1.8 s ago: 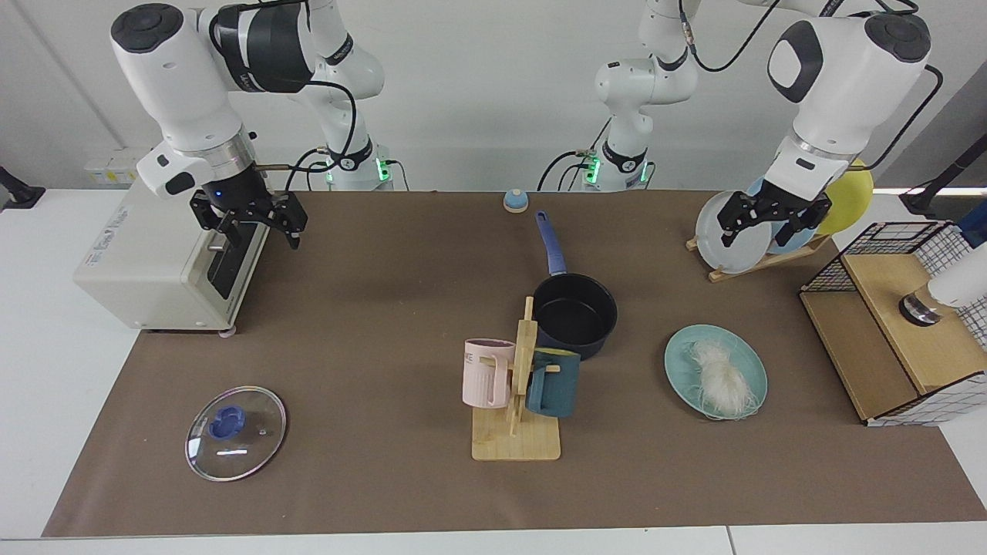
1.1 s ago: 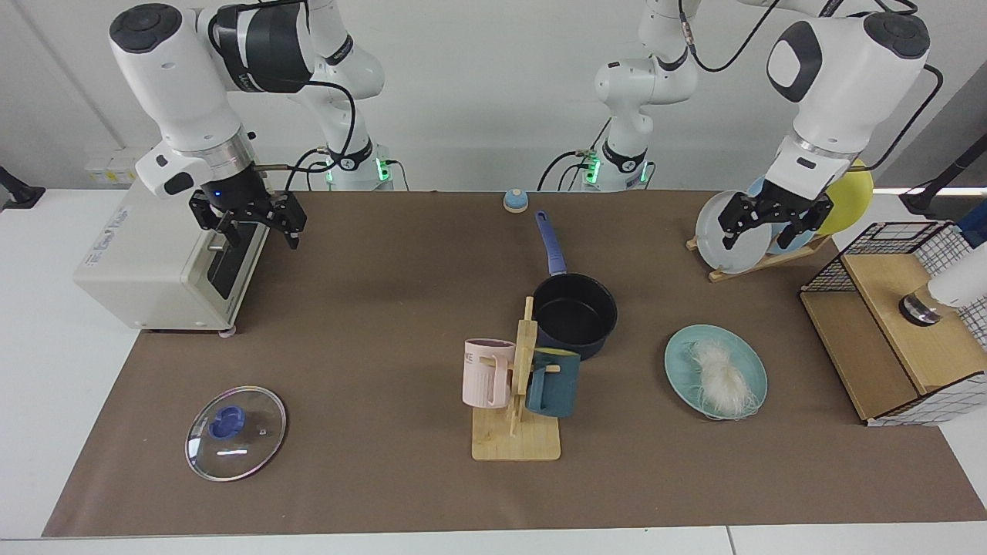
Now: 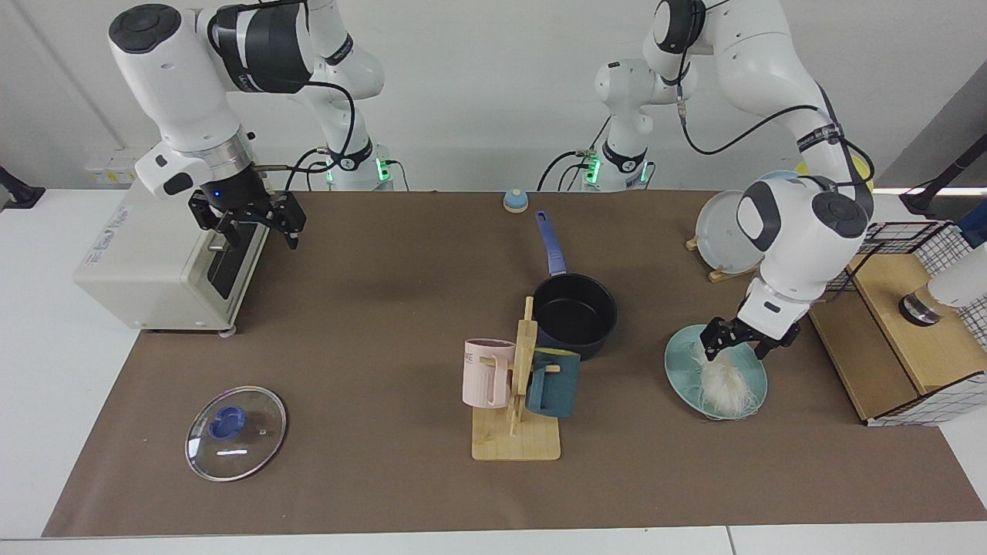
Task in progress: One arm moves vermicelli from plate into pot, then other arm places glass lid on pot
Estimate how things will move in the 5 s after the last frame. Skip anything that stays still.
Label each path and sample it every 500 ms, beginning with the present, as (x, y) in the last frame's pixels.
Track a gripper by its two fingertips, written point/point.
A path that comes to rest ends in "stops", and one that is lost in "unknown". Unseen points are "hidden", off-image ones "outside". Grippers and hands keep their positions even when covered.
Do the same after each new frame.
white vermicelli bundle: (720, 379) (723, 383) (726, 387) (732, 392) (742, 368) (732, 329) (668, 311) (601, 312) (586, 324) (580, 324) (573, 321)
robot's left gripper: (712, 355)/(757, 353) (704, 380)/(747, 377) (694, 383)/(736, 381) (707, 384)/(727, 384) (722, 368)/(742, 369) (721, 308)/(741, 310) (634, 299)/(654, 300) (588, 306)/(607, 306) (574, 319)/(592, 318) (571, 322)/(589, 321) (556, 317)/(573, 315)
robot's right gripper: (240, 245)/(293, 246) (236, 245)/(290, 247) (236, 245)/(289, 247) (230, 245)/(283, 247) (223, 245)/(277, 247) (211, 297)/(267, 300) (205, 386)/(258, 389) (196, 419)/(245, 424) (199, 424)/(246, 430) (208, 427)/(247, 429) (212, 430)/(243, 430)

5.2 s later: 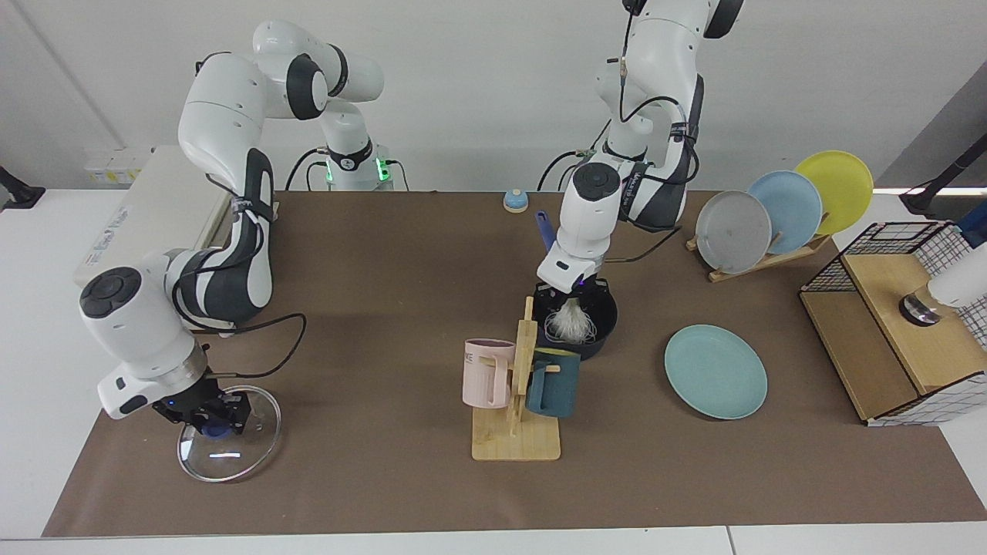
glass lid with blue knob: (228, 433) (214, 375) (265, 308) (409, 267) (509, 273) (561, 290) (574, 299) stops
robot's left gripper: (558, 318)/(576, 316) (558, 316)/(590, 313) (604, 284)/(651, 275) (702, 257)/(753, 256) (735, 241)/(788, 241) (730, 240)/(781, 242) stops
robot's right gripper: (208, 430)/(240, 431) (187, 368)/(223, 367) (216, 297)/(253, 295) (391, 255)/(427, 255) (495, 259)/(528, 260) (556, 284)/(586, 281) (563, 293)/(592, 290) (564, 300)/(593, 296) (564, 301)/(593, 297) (563, 301)/(594, 297) (553, 294)/(600, 288)

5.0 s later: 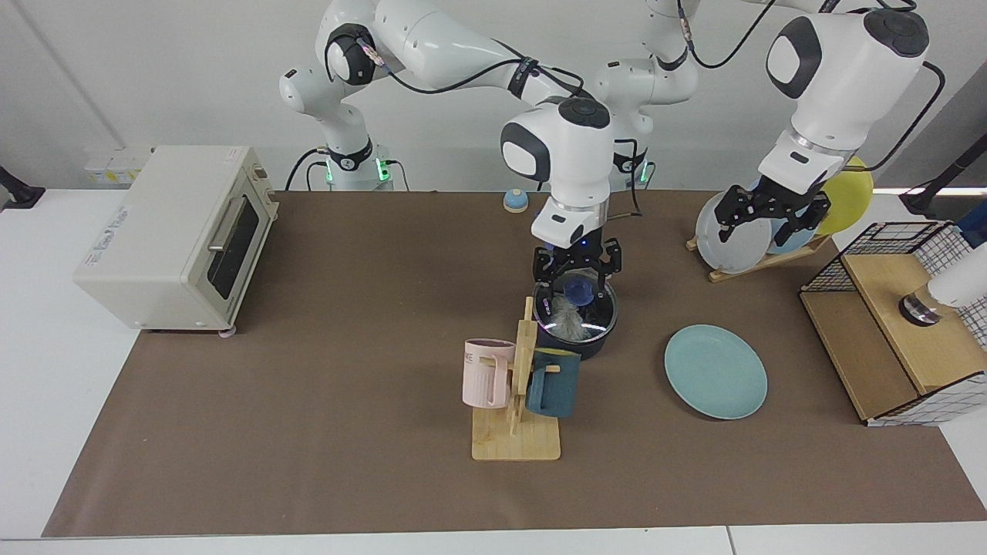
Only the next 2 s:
robot's right gripper: (553, 294)/(600, 289) (462, 264)/(517, 267) (327, 258)/(382, 265) (274, 257)/(326, 266) (247, 259)/(298, 268)

